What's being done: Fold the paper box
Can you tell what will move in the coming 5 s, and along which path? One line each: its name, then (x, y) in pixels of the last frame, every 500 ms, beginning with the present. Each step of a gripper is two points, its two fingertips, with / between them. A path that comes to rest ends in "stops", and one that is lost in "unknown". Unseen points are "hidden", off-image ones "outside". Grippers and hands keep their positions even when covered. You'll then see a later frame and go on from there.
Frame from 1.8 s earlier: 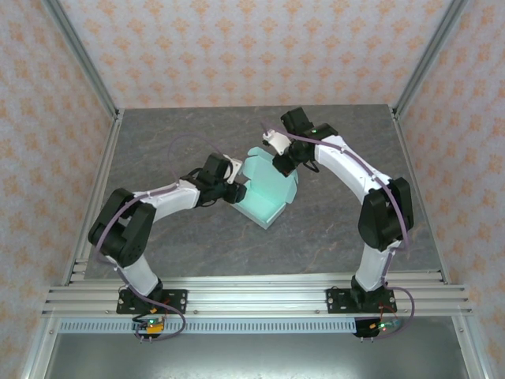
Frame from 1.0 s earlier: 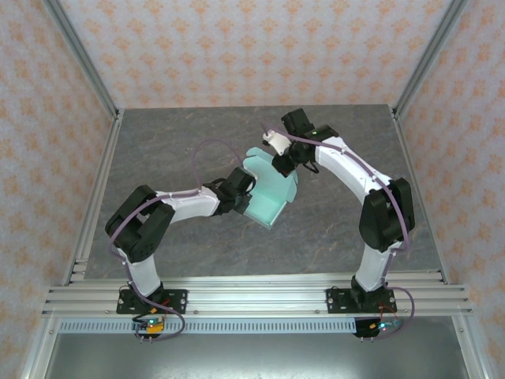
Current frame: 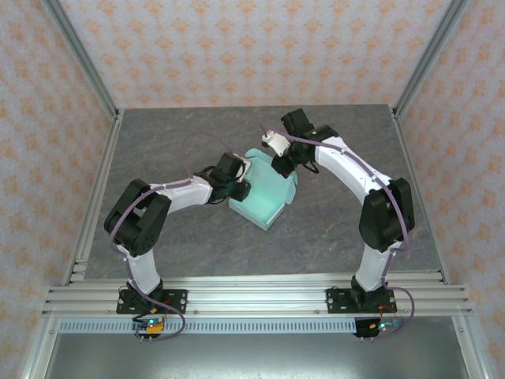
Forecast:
robot's left gripper: (238, 185)/(246, 188) (244, 184)/(245, 185) (240, 189)/(247, 192) (224, 164)/(238, 167) (229, 172)/(243, 178) (240, 172)/(244, 174) (238, 174)/(243, 175) (239, 176)/(249, 176) (238, 170)/(249, 171) (247, 169)/(248, 170) (246, 175)/(247, 176)
robot's right gripper: (276, 167)/(276, 167) (273, 166)/(274, 166) (274, 166)/(274, 166) (271, 170)/(278, 161) (283, 180)/(299, 174) (287, 184)/(292, 183) (276, 163)/(281, 162) (280, 164)/(292, 162) (287, 169)/(299, 168) (288, 178)/(291, 178) (287, 187)/(289, 187)

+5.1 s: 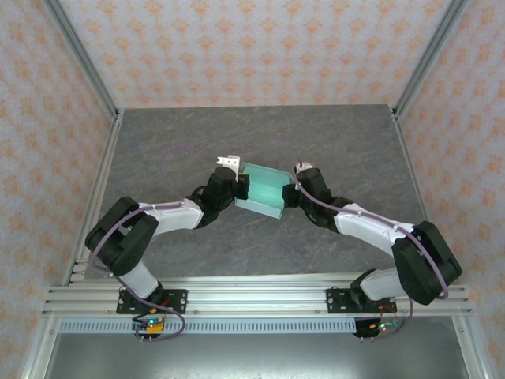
mint green paper box: (262, 190) (261, 190) (260, 187) (261, 187) (261, 191) (259, 190) (258, 189) (256, 189) (256, 189) (257, 185) (258, 179)
robot's left gripper: (245, 177)/(247, 177) (244, 177)/(246, 177) (241, 179)/(243, 179) (240, 179)/(242, 179) (237, 181)/(239, 181) (235, 186)/(237, 186) (235, 189)/(247, 192) (231, 193)/(243, 197) (225, 170)/(238, 171) (239, 177)/(245, 176) (238, 172)/(241, 172)
robot's right gripper: (285, 189)/(288, 189) (281, 188)/(286, 188) (278, 181)/(284, 182) (276, 183)/(284, 184) (285, 188)/(301, 196) (280, 168)/(293, 192) (273, 185)/(289, 206) (272, 187)/(290, 206) (275, 185)/(294, 202) (274, 185)/(291, 201) (272, 175)/(283, 191)

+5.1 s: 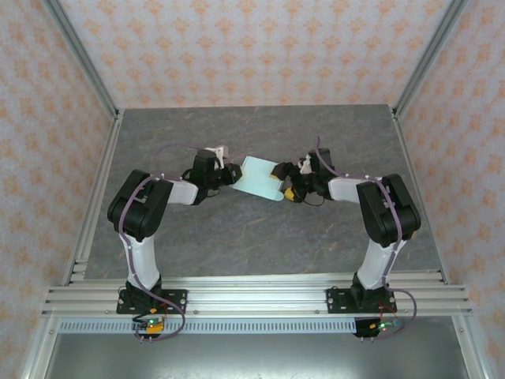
mint green paper box: (258, 178) (260, 179) (263, 180) (267, 190) (271, 196) (272, 196) (273, 196) (271, 196) (264, 199) stops
robot's left gripper: (238, 171)/(240, 171) (237, 170)/(239, 170) (228, 173)/(237, 175) (242, 187)/(251, 203) (250, 197)/(256, 214) (250, 196)/(256, 210) (251, 194)/(256, 209) (254, 194)/(257, 205) (248, 196)/(250, 206) stops
robot's right gripper: (271, 175)/(282, 191) (269, 172)/(276, 185) (271, 168)/(275, 178) (276, 186)/(281, 197) (278, 188)/(282, 199) (278, 188)/(283, 199) (279, 188)/(283, 199) (291, 176)/(299, 198) (305, 190)/(320, 193) (285, 194)/(291, 188) (287, 185)/(288, 185)

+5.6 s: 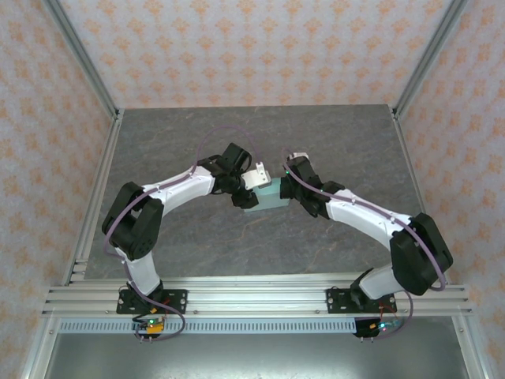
robot's left gripper: (252, 189)/(256, 201) (249, 182)/(257, 196) (223, 174)/(247, 186) (229, 172)/(243, 177) (243, 174)/(252, 181) (249, 173)/(252, 176) (255, 173)/(255, 173) (234, 165)/(244, 171) (241, 169)/(248, 179) (246, 172)/(246, 172) (251, 175)/(251, 175)

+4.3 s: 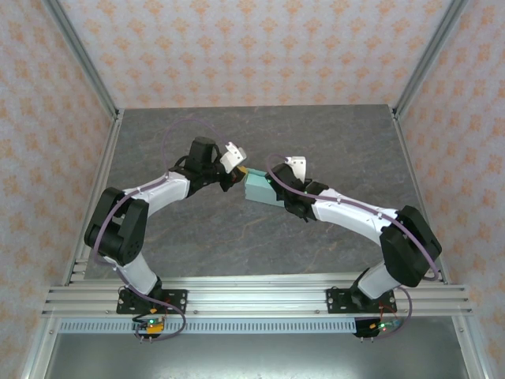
robot's left gripper: (246, 172)/(246, 172) (250, 173)/(250, 173) (253, 175)/(253, 175) (253, 176)/(253, 176) (252, 179)/(252, 179) (251, 179)/(251, 179) (252, 176)/(252, 176) (250, 176)/(250, 176) (251, 176)/(252, 177) (242, 185)/(253, 188) (234, 154)/(248, 154)
robot's right gripper: (293, 183)/(294, 183) (296, 184)/(296, 184) (297, 184)/(298, 184) (298, 184)/(298, 184) (298, 184)/(298, 184) (296, 184)/(297, 185) (291, 183)/(303, 189) (290, 168)/(303, 193) (279, 173)/(283, 192) (277, 175)/(279, 188) (276, 175)/(279, 188)

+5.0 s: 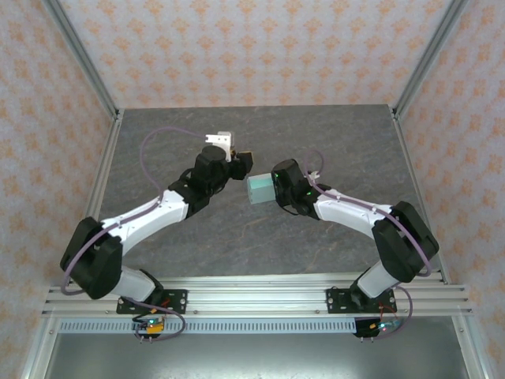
robot's left gripper: (235, 153)/(249, 154) (234, 184)/(248, 185) (236, 162)/(252, 161) (240, 180)/(255, 179) (240, 177)/(254, 177) (240, 177)/(255, 176) (241, 176)/(255, 176) (242, 174)/(256, 174) (238, 169)/(253, 170) (238, 177)/(252, 177) (237, 177)/(251, 178)
robot's right gripper: (276, 175)/(279, 188) (275, 175)/(278, 187) (275, 175)/(277, 187) (276, 174)/(280, 190) (291, 175)/(295, 193) (292, 159)/(299, 180) (296, 163)/(305, 184) (295, 167)/(301, 188) (294, 167)/(300, 188) (292, 165)/(297, 186) (292, 163)/(299, 189)

